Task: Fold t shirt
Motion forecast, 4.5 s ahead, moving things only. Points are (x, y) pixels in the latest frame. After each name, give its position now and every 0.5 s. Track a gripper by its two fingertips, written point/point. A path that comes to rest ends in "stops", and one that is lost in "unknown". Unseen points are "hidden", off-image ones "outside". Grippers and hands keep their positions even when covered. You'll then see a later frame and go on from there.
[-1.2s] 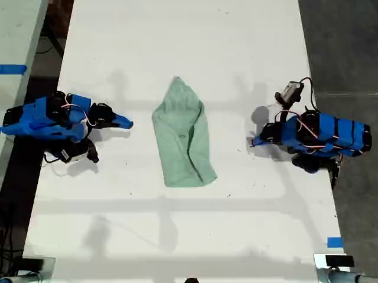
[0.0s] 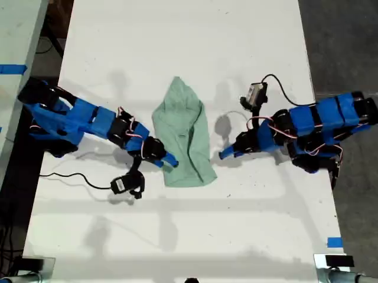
green t-shirt: (183, 137) (183, 137) (184, 139) (184, 139) (185, 140) (185, 140) (185, 137) (188, 116) (186, 109) (186, 109)
robot's left gripper: (168, 167)/(176, 167) (174, 182)/(183, 182) (176, 184)/(176, 184) (177, 183)/(177, 183) (171, 181)/(182, 183) (176, 184)/(182, 185) (175, 180)/(176, 180) (178, 112)/(178, 112) (159, 82)/(165, 79) (132, 101)/(132, 100)
robot's right gripper: (230, 155)/(240, 155) (217, 167)/(227, 166) (210, 171)/(220, 169) (209, 172)/(210, 172) (210, 173)/(211, 172) (208, 173)/(209, 173) (202, 172)/(203, 172) (191, 112)/(192, 112) (221, 81)/(240, 86) (247, 98)/(248, 98)

